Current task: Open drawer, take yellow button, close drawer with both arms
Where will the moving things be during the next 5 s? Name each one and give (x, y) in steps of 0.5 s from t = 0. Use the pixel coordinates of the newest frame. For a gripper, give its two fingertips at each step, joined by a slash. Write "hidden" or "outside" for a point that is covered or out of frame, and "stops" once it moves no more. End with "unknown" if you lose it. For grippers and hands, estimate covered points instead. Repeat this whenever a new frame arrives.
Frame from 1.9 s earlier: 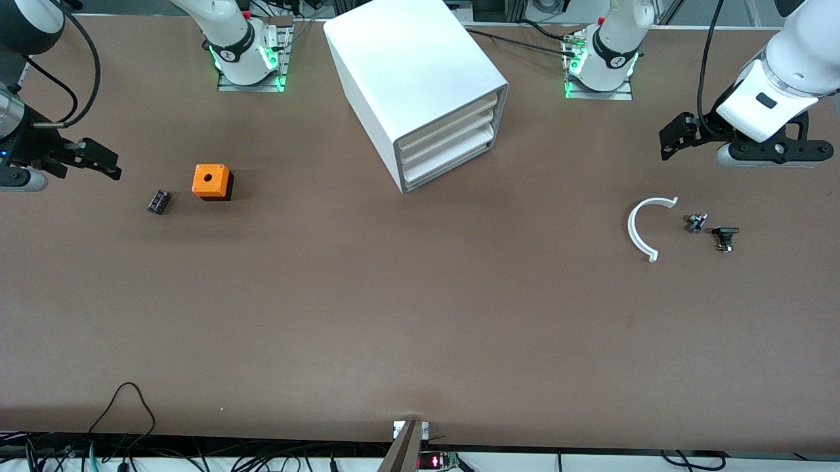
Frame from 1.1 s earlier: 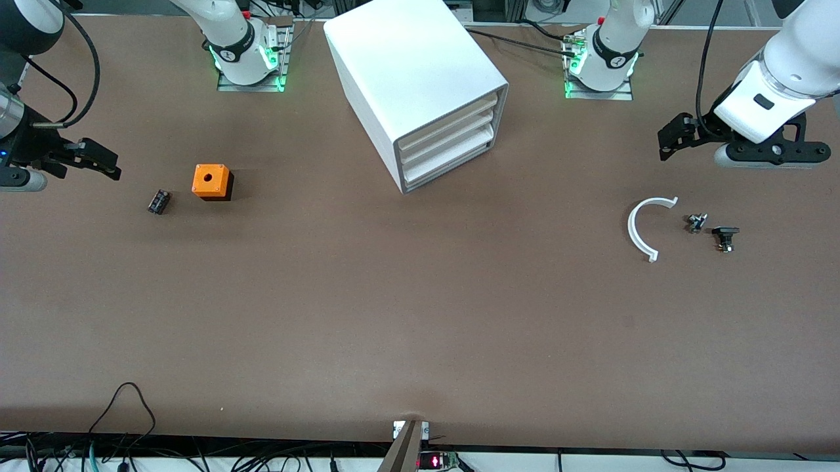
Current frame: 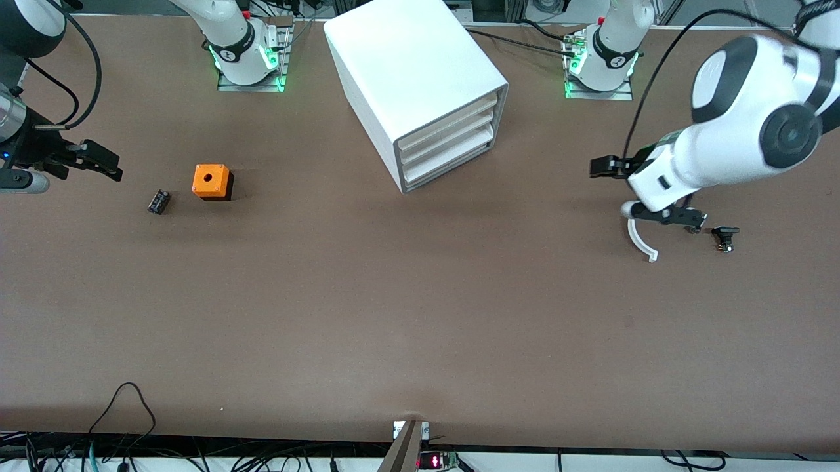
white top drawer: (427, 77) (427, 77) (427, 77) (427, 77) (428, 81) (453, 123) (470, 151) (478, 163) stops
yellow push button: hidden hidden hidden hidden hidden (449, 143) (473, 176) (483, 190) stops
robot's left gripper: (592, 173)/(633, 178) (514, 143)/(540, 151) (456, 113)/(482, 124) (453, 112)/(475, 121) (454, 113)/(463, 117) (483, 156)/(489, 159) (501, 193)/(518, 198) (610, 209)/(643, 217) (687, 173)/(737, 174) stops
robot's right gripper: (69, 175)/(118, 177) (70, 175)/(120, 177) (71, 175)/(120, 177) (71, 175)/(121, 177) (85, 179)/(132, 179) (152, 206)/(201, 197) (280, 199)/(324, 177) (417, 175)/(443, 142) (458, 203)/(467, 167) (467, 206)/(468, 171) (474, 200)/(473, 172)

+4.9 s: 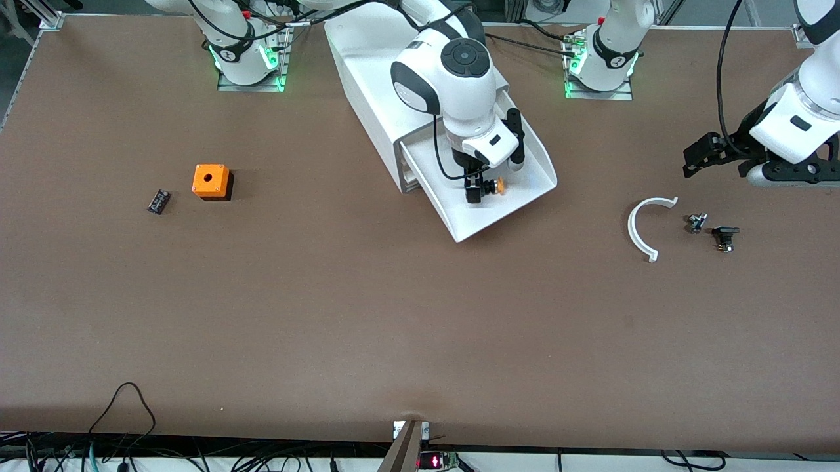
white top drawer: (478, 163) (478, 163) (478, 163) (478, 163) (478, 163) (458, 130) (428, 80) stops
yellow push button: (484, 189) (482, 187) (404, 222) (327, 257) (261, 278) (225, 280) (208, 274) (204, 268) stops
robot's left gripper: (687, 173)/(738, 172) (689, 173)/(739, 172) (689, 173)/(739, 172) (652, 196)/(700, 198) (543, 242)/(581, 236) (491, 218)/(526, 209) (448, 155)/(483, 146) (451, 155)/(486, 144) (543, 210)/(581, 201) (665, 173)/(714, 170) (677, 160)/(727, 156)
robot's right gripper: (474, 201)/(473, 170) (469, 198)/(469, 182) (450, 204)/(456, 188) (325, 251)/(341, 239) (237, 271)/(256, 266) (221, 270)/(238, 266) (197, 265)/(214, 260) (191, 261)/(207, 256) (185, 260)/(217, 251) (162, 250)/(202, 246) (157, 215)/(202, 219)

